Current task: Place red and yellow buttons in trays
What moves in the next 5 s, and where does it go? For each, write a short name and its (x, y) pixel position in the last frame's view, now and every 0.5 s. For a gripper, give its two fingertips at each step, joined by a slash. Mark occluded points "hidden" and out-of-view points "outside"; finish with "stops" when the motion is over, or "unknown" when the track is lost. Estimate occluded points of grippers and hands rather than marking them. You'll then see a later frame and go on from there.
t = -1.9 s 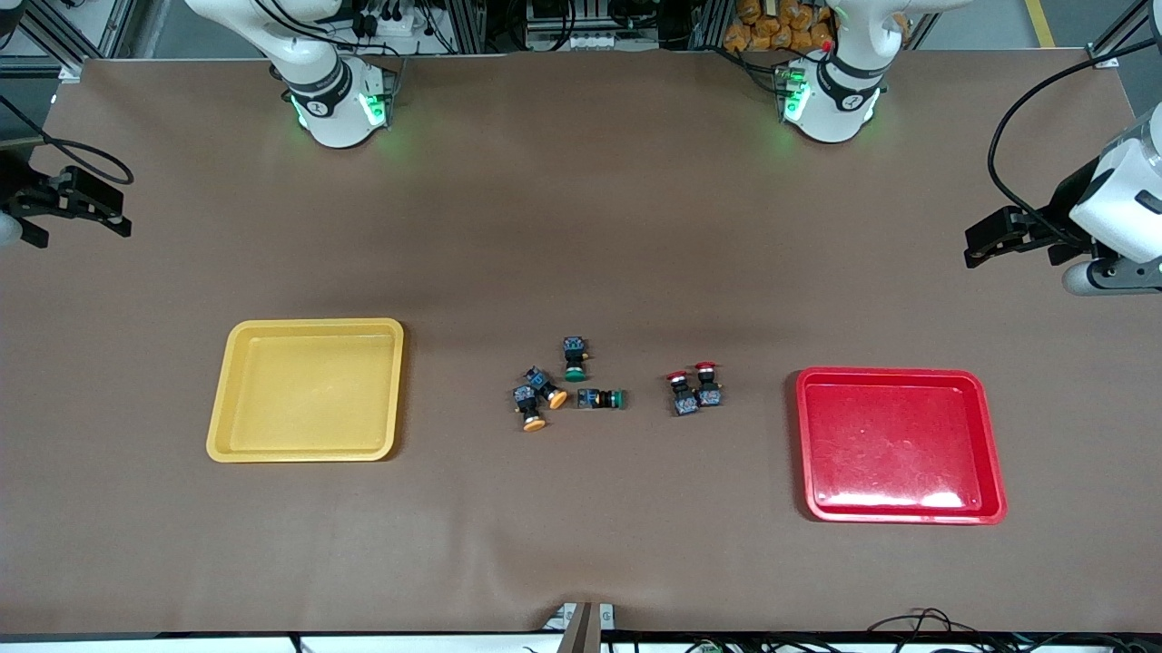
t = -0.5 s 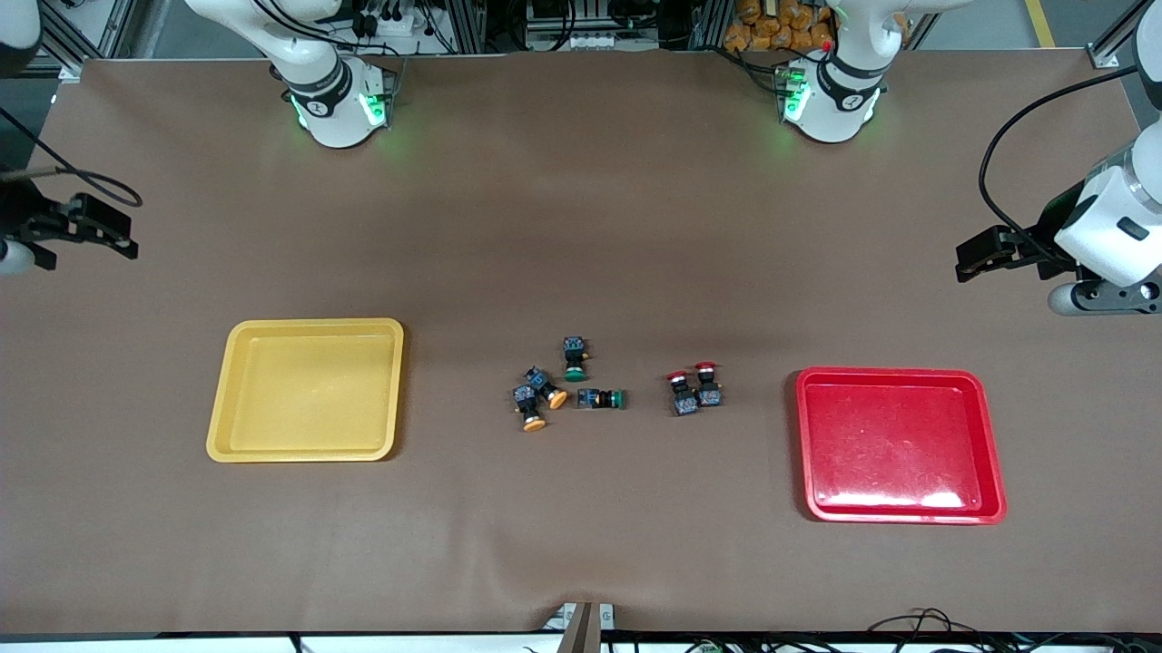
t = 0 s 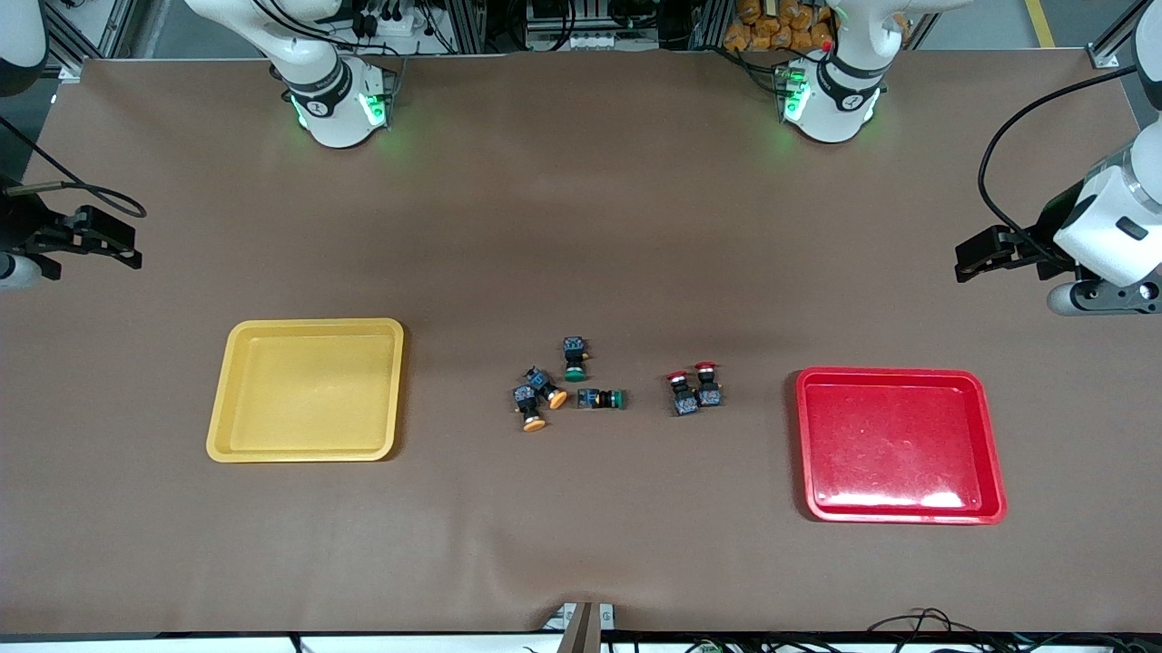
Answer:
red push button: (708, 385) (708, 385) (708, 385) (708, 385) (708, 385) (708, 385) (708, 385) (708, 385) (710, 385) (724, 387) (744, 390)
robot's left gripper: (960, 276)/(1035, 274) (929, 305)/(1000, 304) (833, 349)/(897, 343) (775, 377)/(833, 370) (731, 391)/(783, 381) (711, 385)/(761, 377) (697, 387)/(746, 380) (694, 390)/(741, 383) (695, 390)/(739, 383) (704, 391)/(726, 388) (735, 402)/(758, 399)
robot's right gripper: (64, 272)/(138, 262) (86, 274)/(155, 262) (88, 274)/(156, 262) (90, 274)/(158, 262) (94, 270)/(161, 257) (95, 274)/(161, 263) (149, 297)/(209, 281) (259, 357)/(308, 343) (341, 379)/(391, 368) (462, 393)/(511, 387) (506, 412)/(540, 407)

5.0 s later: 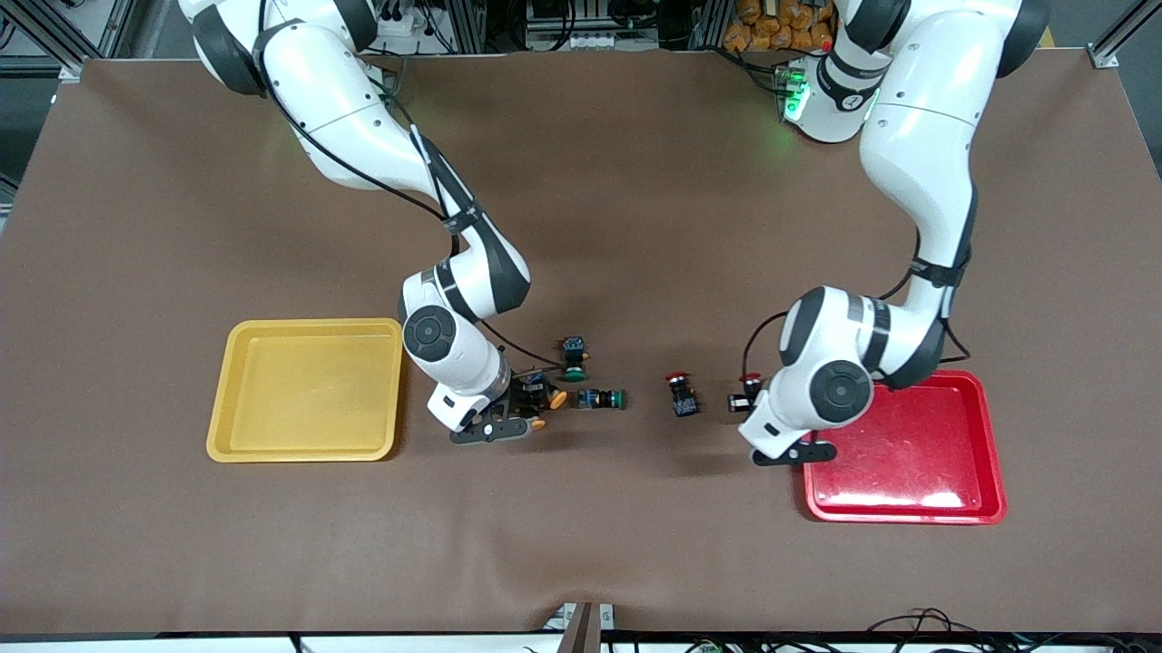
red push button: (752, 392) (814, 410) (819, 417) hidden hidden hidden hidden (817, 423) (817, 423) hidden (817, 423)
red push button: (683, 394) (683, 394) (683, 394) (683, 394) (683, 394) hidden hidden hidden hidden hidden (839, 435)
yellow push button: (528, 408) (527, 406) (509, 420) (394, 411) (273, 400) (267, 395) (272, 389) (276, 386) hidden (276, 386) (276, 386)
robot's left gripper: (741, 403)/(764, 401) (805, 416)/(828, 418) (809, 423)/(832, 425) (802, 425)/(842, 429) (761, 418)/(802, 419) (679, 391)/(722, 381) (642, 383)/(687, 375) (659, 386)/(687, 382) (683, 393)/(699, 391) (761, 415)/(779, 414) (828, 424)/(846, 425)
robot's right gripper: (507, 413)/(540, 408) (517, 418)/(537, 415) (504, 429)/(523, 427) (368, 437)/(388, 436) (259, 411)/(277, 410) (258, 395)/(276, 393) (256, 388)/(290, 387) (271, 407)/(316, 400) (345, 405)/(389, 389) (430, 402)/(472, 380) (493, 399)/(534, 376)

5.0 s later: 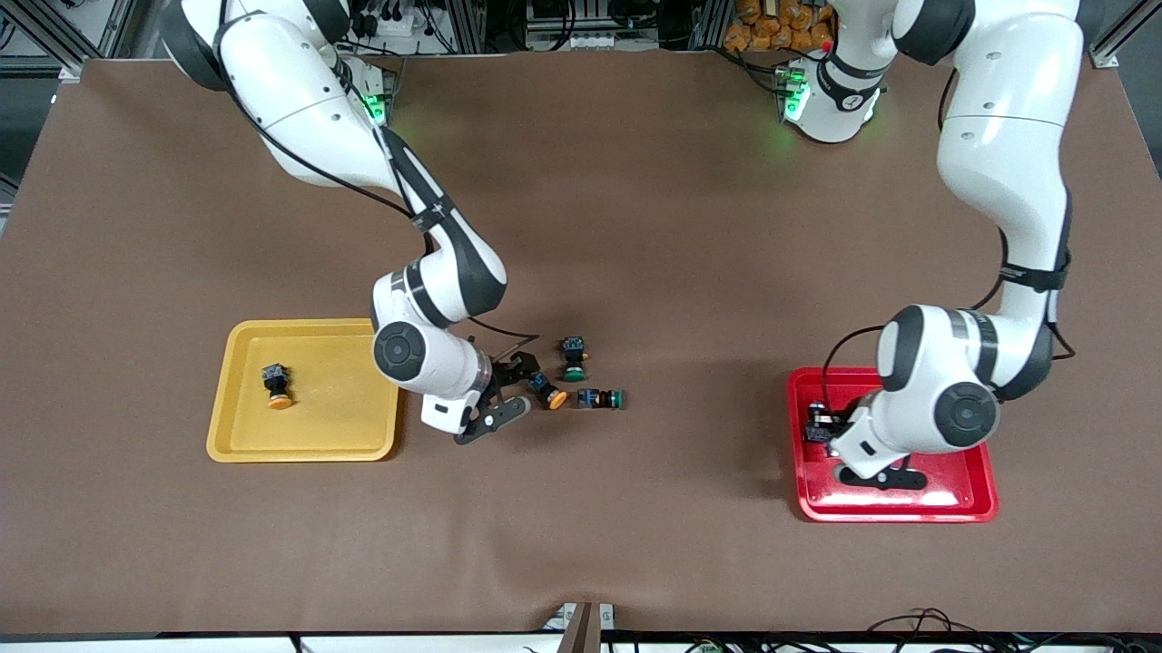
yellow push button: (546, 388) (546, 388) (536, 386) (473, 399) (366, 398) (338, 391) stops
robot's left gripper: (823, 424)/(841, 425) (849, 423)/(867, 424) (841, 425)/(880, 427) (876, 407)/(934, 411) (917, 349)/(982, 347) (947, 282)/(1019, 278) (967, 253)/(1043, 248) (959, 231)/(1035, 228) (970, 209)/(1047, 210) stops
robot's right gripper: (490, 399)/(531, 376) (519, 396)/(557, 375) (536, 392)/(551, 385) (461, 396)/(477, 391) (323, 394)/(340, 393) (301, 397)/(346, 394) (243, 418)/(297, 413) (141, 344)/(211, 337) (86, 238)/(162, 232) (86, 234)/(164, 226) (36, 232)/(119, 227)

